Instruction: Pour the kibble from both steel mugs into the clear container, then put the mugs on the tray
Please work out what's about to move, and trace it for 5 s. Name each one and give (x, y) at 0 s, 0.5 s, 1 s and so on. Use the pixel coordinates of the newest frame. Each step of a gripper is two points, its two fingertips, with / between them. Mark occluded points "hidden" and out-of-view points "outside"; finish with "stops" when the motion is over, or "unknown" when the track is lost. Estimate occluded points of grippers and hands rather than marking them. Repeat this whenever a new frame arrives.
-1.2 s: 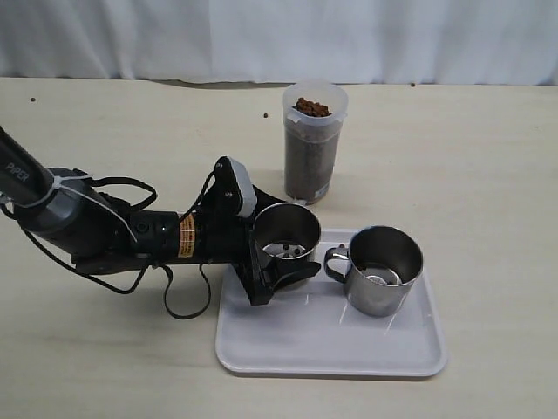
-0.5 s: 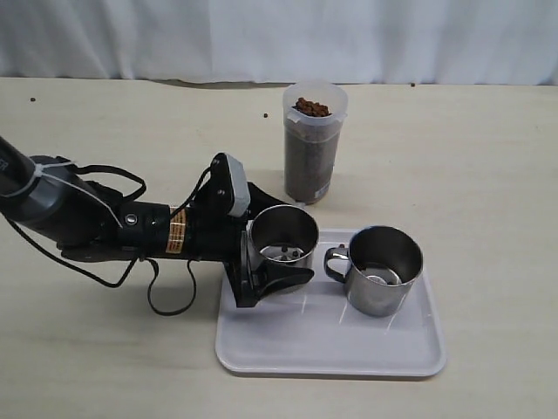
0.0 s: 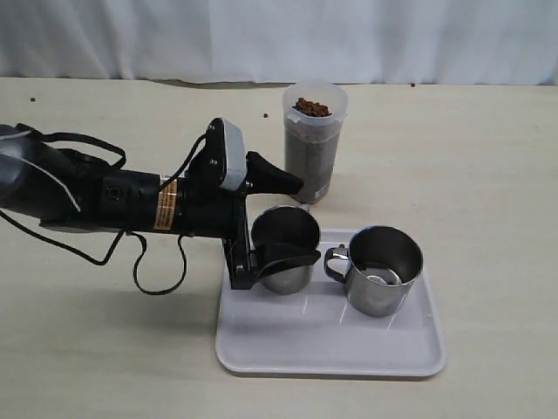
robot's left gripper: (309, 195)/(319, 248) (277, 143)/(279, 146) outside outside outside outside outside stops

